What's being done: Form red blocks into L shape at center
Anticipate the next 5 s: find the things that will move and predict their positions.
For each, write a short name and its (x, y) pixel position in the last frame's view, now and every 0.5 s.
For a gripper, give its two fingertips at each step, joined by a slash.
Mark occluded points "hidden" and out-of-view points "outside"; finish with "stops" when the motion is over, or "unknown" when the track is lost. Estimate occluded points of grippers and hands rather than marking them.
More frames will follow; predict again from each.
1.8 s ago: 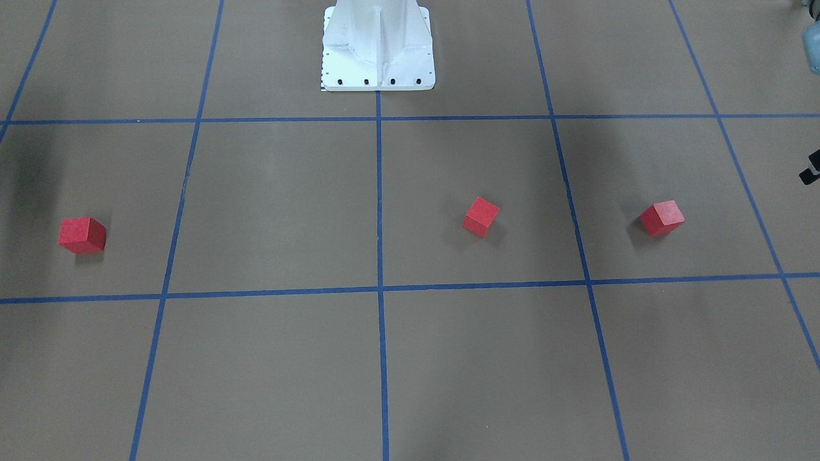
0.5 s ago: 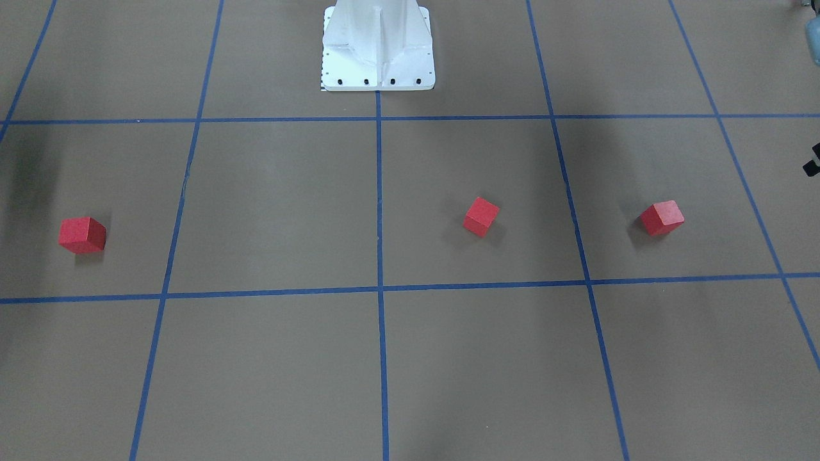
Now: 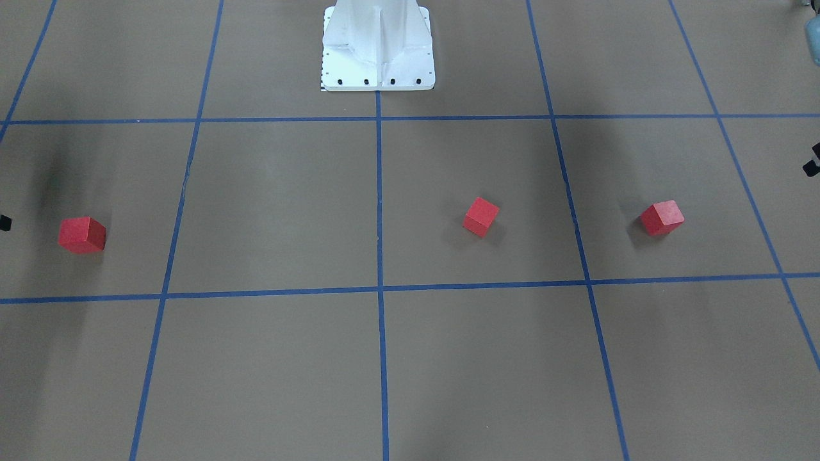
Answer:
red block: (82, 234) (82, 234) (83, 234) (93, 234) (103, 234) (124, 233) (230, 217) (336, 201) (376, 196) stops
robot's right gripper: (8, 226)/outside (80, 213)/(32, 223) (93, 218)/(44, 227) (95, 229)/(47, 237) (95, 237)/(67, 242) (136, 230)/(109, 237) (273, 210)/(247, 213) (376, 194)/(349, 195) (393, 199)/(368, 198) stops

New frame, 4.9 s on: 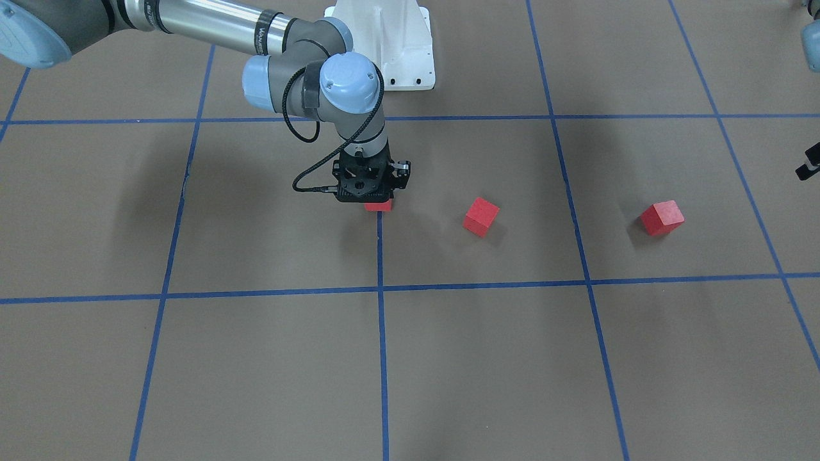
red block: (480, 216) (480, 216) (480, 216) (480, 216) (480, 216) (480, 216) (480, 217) (480, 218) (479, 218) (468, 220) (434, 223)
robot's left gripper: outside/(800, 176) outside/(800, 176) outside/(791, 178) (788, 188)/(746, 186) (649, 206)/(607, 205) (550, 206)/(508, 192) (520, 207)/(484, 188) (507, 217)/(470, 198) (498, 226)/(465, 208) (487, 225)/(464, 213) (463, 218)/(438, 213)
robot's right gripper: (390, 197)/(365, 197) (391, 197)/(366, 198) (400, 194)/(357, 195) (351, 196)/(305, 197) (263, 209)/(216, 212) (238, 216)/(190, 219) (231, 219)/(183, 221) stops

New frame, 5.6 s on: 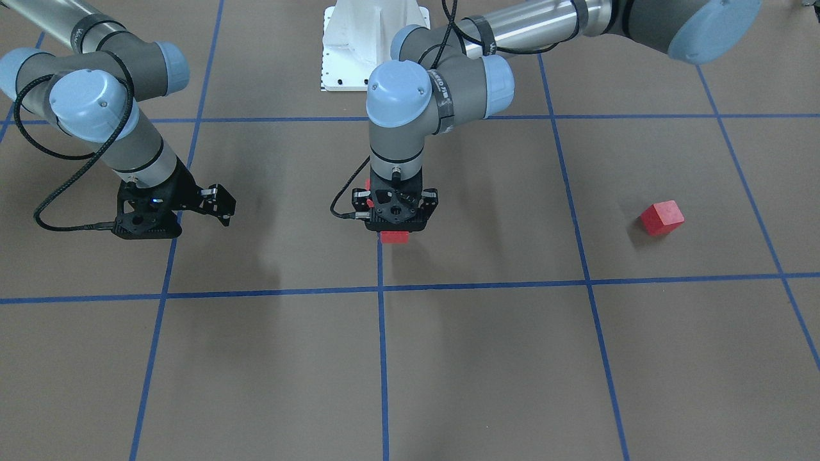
red block: (395, 227) (387, 220) (382, 216) stops
robot's left gripper: (410, 228)/(383, 227) (395, 219)/(369, 219) (393, 217)/(367, 216) (396, 216)/(370, 216) (395, 215)/(370, 215) (394, 213)/(369, 213) (393, 211)/(368, 211) (393, 210)/(367, 210) (403, 207)/(361, 206) (428, 192)/(383, 188) (552, 194)/(506, 191)
robot's right gripper: (226, 223)/(178, 225) (225, 224)/(176, 225) (225, 224)/(176, 226) (225, 225)/(176, 226) (224, 225)/(176, 226) (225, 225)/(176, 226) (225, 225)/(176, 226) (225, 225)/(176, 226) (224, 226)/(175, 228) (218, 229)/(168, 229) (212, 231)/(162, 232)

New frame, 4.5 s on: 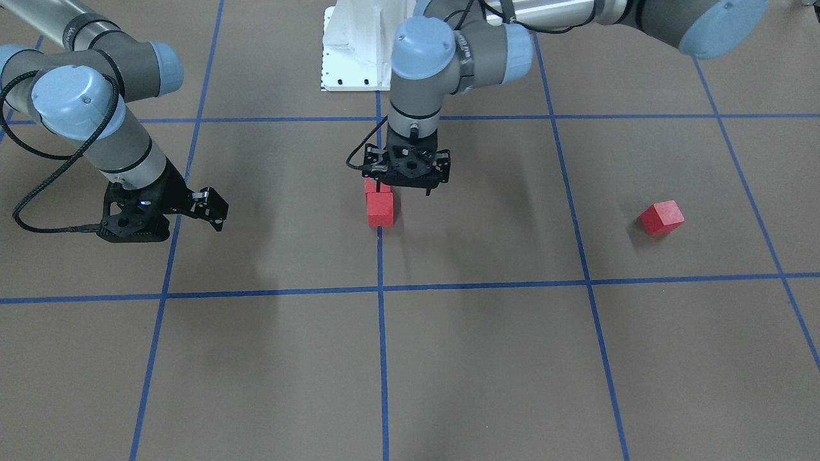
red block: (662, 218) (662, 218) (662, 218) (662, 218) (662, 218) (661, 218) (659, 219) (632, 221) (605, 224) (567, 224) (504, 220)
robot's left gripper: (424, 192)/(379, 189) (546, 194)/(500, 191) (666, 199)/(620, 199) (701, 212)/(659, 218) (700, 218)/(663, 225) (696, 220)/(660, 228) (684, 224)/(662, 229) (674, 223)/(653, 227) (651, 225)/(631, 231) (590, 226)/(575, 239) (496, 213)/(488, 234)

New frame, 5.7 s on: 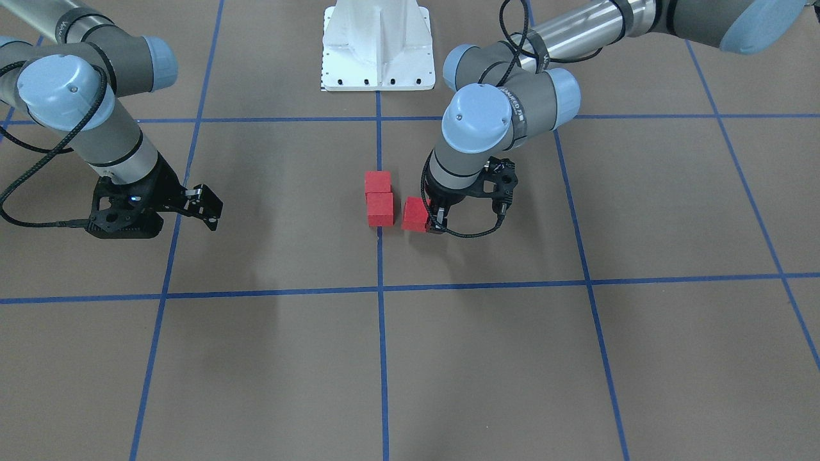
robot's left gripper: (435, 202)/(431, 225) (428, 203)/(426, 227) (428, 203)/(427, 227) (428, 202)/(428, 225) (427, 200)/(427, 223) (428, 194)/(428, 217) stops

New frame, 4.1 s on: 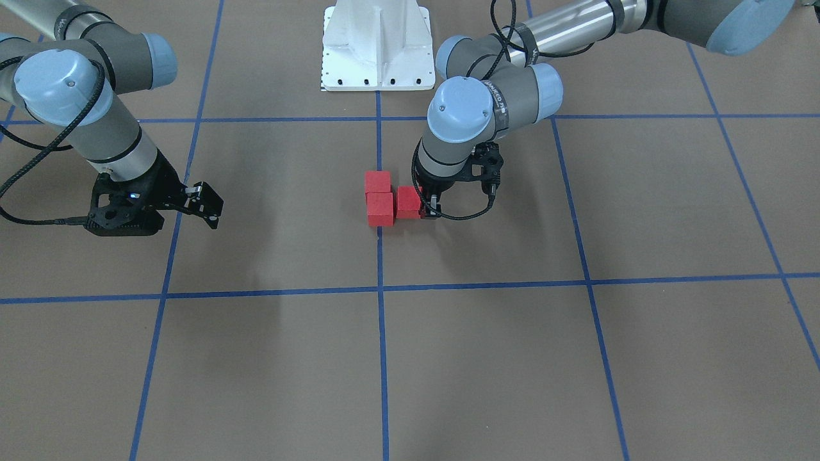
robot's left gripper: (424, 189)/(423, 212) (425, 191)/(424, 214) (424, 192)/(424, 215) (422, 191)/(422, 214) (421, 191)/(421, 213) (421, 190)/(420, 213) (419, 178)/(417, 217) (438, 161)/(430, 199) (444, 154)/(435, 191) (439, 155)/(429, 191) (432, 158)/(422, 195)

